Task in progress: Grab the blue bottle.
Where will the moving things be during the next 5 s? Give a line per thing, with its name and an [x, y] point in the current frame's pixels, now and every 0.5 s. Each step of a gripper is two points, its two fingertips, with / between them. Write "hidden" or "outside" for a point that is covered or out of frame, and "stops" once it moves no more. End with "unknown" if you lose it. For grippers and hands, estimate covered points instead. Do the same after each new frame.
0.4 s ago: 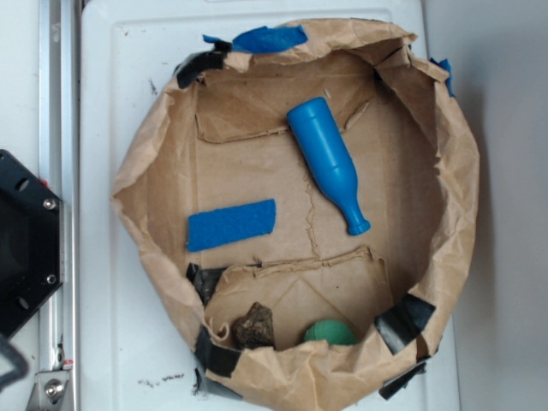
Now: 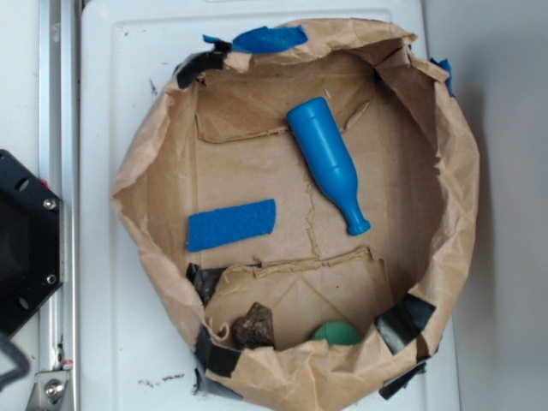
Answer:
blue plastic bottle: [327, 161] [327, 161] [327, 161] hidden hidden [327, 161] [327, 161] [327, 161] [331, 160] [339, 156] [339, 157]
robot's right gripper: outside [203, 157]/[188, 285] [260, 204]/[196, 303] [263, 203]/[198, 300] [337, 197]/[257, 254] [330, 206]/[251, 245] [343, 204]/[263, 241] [344, 204]/[264, 240] [395, 175]/[321, 199] [394, 184]/[325, 204] [386, 190]/[324, 208]

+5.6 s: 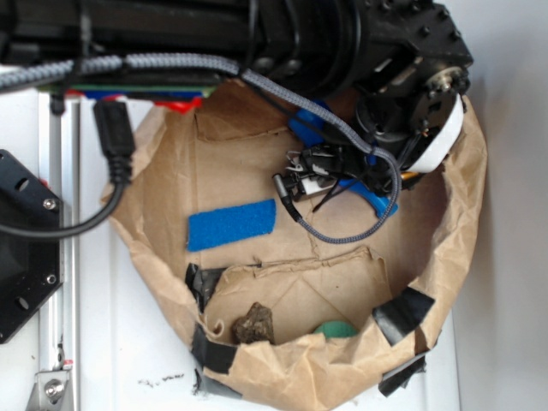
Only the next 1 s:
blue plastic bottle: [337, 158] [305, 156] [278, 145]
robot's right gripper: [381, 196]/[322, 211] [365, 195]/[296, 219] [335, 166]/[281, 224]

